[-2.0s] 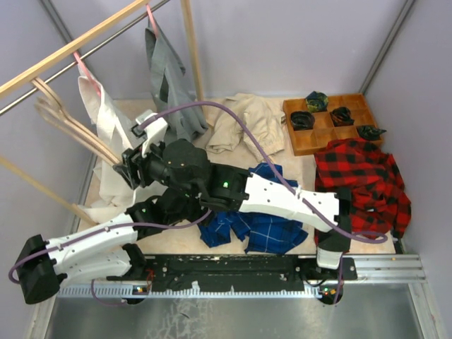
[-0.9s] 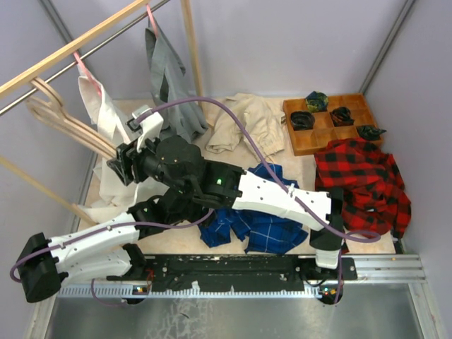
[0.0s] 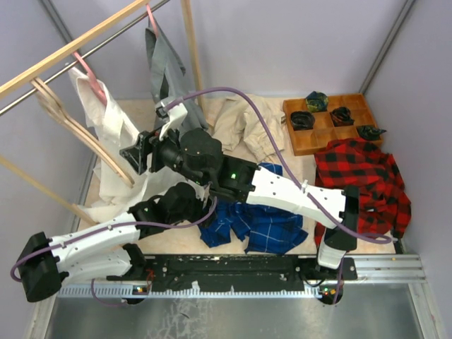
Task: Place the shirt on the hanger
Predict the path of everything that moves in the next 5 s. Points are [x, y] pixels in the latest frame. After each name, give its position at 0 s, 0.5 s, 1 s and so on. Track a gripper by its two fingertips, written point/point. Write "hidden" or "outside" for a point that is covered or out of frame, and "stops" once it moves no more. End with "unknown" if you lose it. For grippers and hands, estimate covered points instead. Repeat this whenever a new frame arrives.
beige hanger: [83, 135] [80, 135] [78, 136] [78, 137] [79, 138] [79, 138] [77, 138] [75, 138] stops
beige hanger: [81, 137] [79, 138] [77, 138] [77, 139] [77, 140] [75, 141] [74, 140] stops
robot's right gripper: [121, 152]/[137, 142] [117, 159]/[132, 149] [112, 162]/[129, 151] [104, 160]/[121, 149] [100, 168]/[116, 157] [99, 168]/[116, 156] [90, 162]/[109, 148] [81, 170]/[102, 156] [79, 175]/[100, 160] [76, 175]/[99, 160] [71, 174]/[94, 159]

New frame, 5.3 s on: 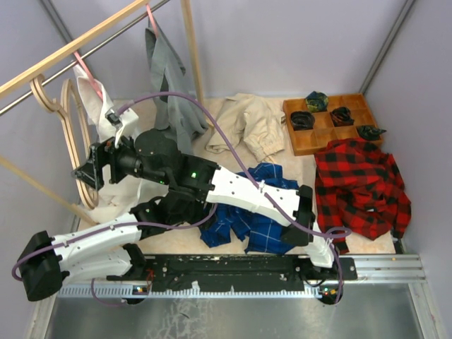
robot's right gripper: [72, 175]/[93, 161] [75, 179]/[95, 165] [80, 181]/[101, 167] [87, 173]/[95, 168] [90, 178]/[105, 167] [99, 169]/[107, 163] [100, 170]/[110, 162] [93, 170]/[105, 161] [85, 177]/[100, 166] [84, 178]/[99, 169] [79, 181]/[96, 170]

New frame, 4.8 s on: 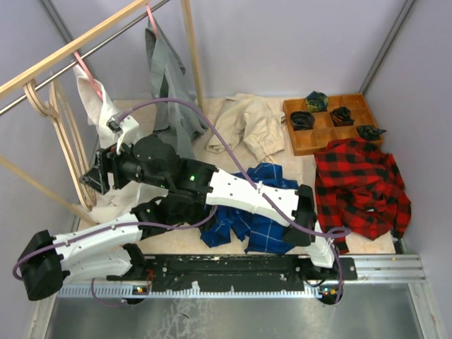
beige hanger: [68, 138] [67, 136] [66, 136] [67, 134] [68, 124] [68, 122] [69, 121] [71, 122] [66, 124] [67, 111] [69, 92]
robot's left gripper: [203, 211]/[218, 220] [203, 212]/[217, 220] [202, 212]/[217, 221] [202, 213]/[217, 221] [202, 213]/[217, 221] [203, 213]/[217, 221] [203, 213]/[218, 221] [203, 214]/[217, 222] [203, 214]/[217, 222] [201, 216]/[215, 222] [196, 218]/[211, 222]
robot's right gripper: [80, 181]/[97, 170] [76, 181]/[94, 169] [73, 185]/[93, 172] [71, 188]/[91, 174] [81, 183]/[95, 175] [92, 176]/[104, 168] [99, 167]/[104, 163] [103, 162]/[110, 156] [105, 158]/[106, 157] [112, 150]/[113, 150] [115, 139]/[115, 139]

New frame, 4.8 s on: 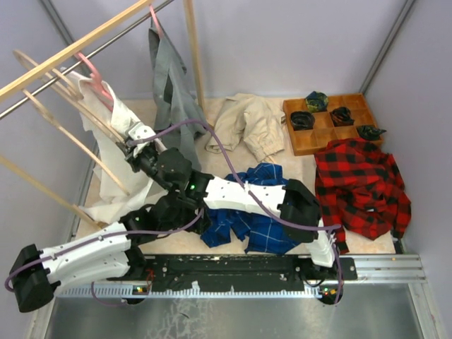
beige hanger: [71, 95] [65, 85] [90, 109] [128, 107] [156, 109] [215, 109] [275, 110] [274, 134] [271, 156] [274, 162] [298, 152]
white shirt: [123, 154] [124, 154] [126, 152] [138, 148] [138, 152] stops
pink hanger: [100, 90] [100, 90] [100, 90] [115, 88] stops
robot's left gripper: [198, 217]/[212, 222] [193, 219]/[208, 223] [190, 216]/[206, 220] [188, 214]/[205, 217] [188, 208]/[205, 211] [190, 202]/[208, 207] [201, 198]/[219, 206] [209, 187]/[227, 197] [210, 135]/[231, 152] [213, 134]/[231, 156] [205, 197]/[222, 206]
robot's right gripper: [117, 142]/[118, 142] [113, 138]/[114, 138] [137, 157]/[137, 157] [170, 155]/[170, 155] [203, 156]/[203, 156] [268, 150]/[268, 150] [289, 143]/[290, 143] [296, 164]/[296, 164] [298, 186]/[298, 186] [305, 188]/[306, 188] [332, 182]/[332, 182]

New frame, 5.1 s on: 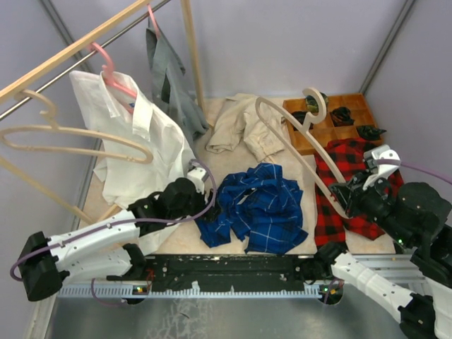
beige hanger: [305, 149] [301, 153] [297, 157] [302, 153] [285, 168] [272, 176] [264, 168] [263, 155] [264, 148] [244, 162] [244, 161]
blue plaid shirt: [254, 210] [254, 210] [254, 210] [252, 206] [250, 202] [249, 200] [249, 197] [249, 190] [250, 185] [248, 195] [246, 194]
pink hanger: [119, 89] [119, 89] [119, 89] [119, 89] [112, 92] [108, 95] stops
robot's left gripper: [206, 202]/[223, 209] [216, 200]/[229, 205] [226, 201]/[226, 201] [227, 172]/[227, 172] [214, 157]/[214, 157] [214, 151]/[214, 151] [218, 145]/[218, 145] [229, 134]/[229, 134] [241, 118]/[241, 118] [212, 146]/[212, 146] [212, 151]/[212, 151]
robot's right gripper: [331, 182]/[331, 182] [325, 184]/[325, 184] [320, 186]/[321, 186] [335, 186]/[335, 186] [321, 192]/[322, 192] [305, 196]/[306, 196] [298, 188]/[298, 188] [298, 189]/[299, 188] [294, 179]/[295, 179] [269, 187]/[269, 187] [259, 187]/[259, 187]

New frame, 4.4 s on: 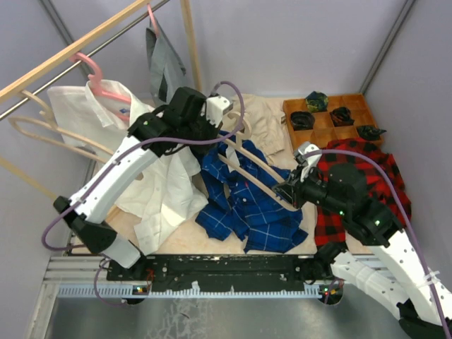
beige hanger: [244, 162] [244, 161] [244, 160] [252, 150] [269, 132] [287, 119] [299, 115] [297, 120] [284, 140] [265, 161] [250, 178]
blue plaid shirt: [248, 196] [246, 194] [245, 193] [245, 184] [248, 165] [260, 135] [268, 118] [265, 125] [253, 145] [242, 162] [236, 175]
white shirt: [142, 156] [140, 157] [139, 158] [136, 157] [133, 156] [134, 156] [135, 156] [135, 156] [135, 156] [133, 158] [132, 159]
grey shirt: [174, 92] [174, 92] [174, 92] [177, 89] [183, 83] [187, 85] [181, 96] [183, 98] [180, 95] stops
pink hanger: [157, 37] [158, 37] [159, 37] [164, 40] [173, 45] [174, 48] [160, 46] [160, 46] [160, 45] [160, 42] [160, 40]
robot's left gripper: [217, 145]/[217, 145] [208, 149]/[208, 149] [233, 156]/[233, 156] [243, 135]/[249, 142] [229, 125]/[251, 145] [222, 132]/[245, 154] [211, 134]/[232, 159] [211, 117]/[231, 148] [220, 102]/[235, 136] [237, 133]/[239, 157] [238, 162]/[236, 172]
robot's right gripper: [273, 186]/[273, 185] [259, 189]/[259, 189] [260, 185]/[261, 185] [265, 178]/[266, 177] [279, 169]/[279, 169] [297, 156]/[298, 155] [308, 159]/[308, 159] [310, 163]/[310, 163] [310, 182]/[310, 182] [296, 196]/[297, 196] [293, 204]/[293, 204]

